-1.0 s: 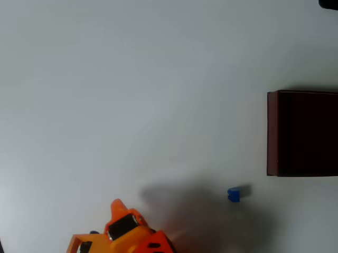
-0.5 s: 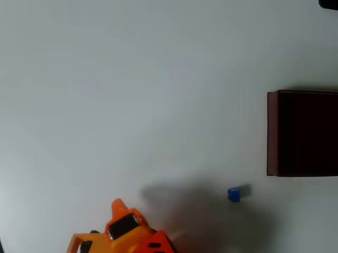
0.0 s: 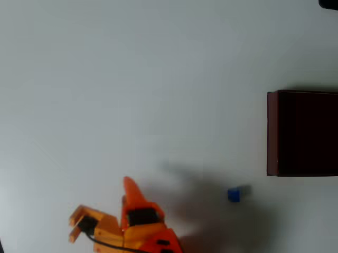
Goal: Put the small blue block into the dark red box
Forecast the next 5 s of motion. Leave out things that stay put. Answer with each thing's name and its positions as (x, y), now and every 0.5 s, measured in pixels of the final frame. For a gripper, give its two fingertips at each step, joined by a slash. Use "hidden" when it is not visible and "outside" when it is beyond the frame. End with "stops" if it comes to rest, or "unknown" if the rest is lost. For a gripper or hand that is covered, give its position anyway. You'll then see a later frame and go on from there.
small blue block: (233, 195) (233, 195) hidden hidden hidden hidden hidden hidden hidden hidden (294, 121)
gripper: (129, 198)/(130, 184) (193, 200)/(215, 184) (220, 201)/(248, 195) (224, 198)/(251, 197) (219, 200)/(245, 200) (216, 199)/(241, 199) (220, 201)/(225, 200) (243, 189)/(248, 188) (289, 143)/(292, 141) (289, 139)/(302, 125) (256, 157)/(266, 146)

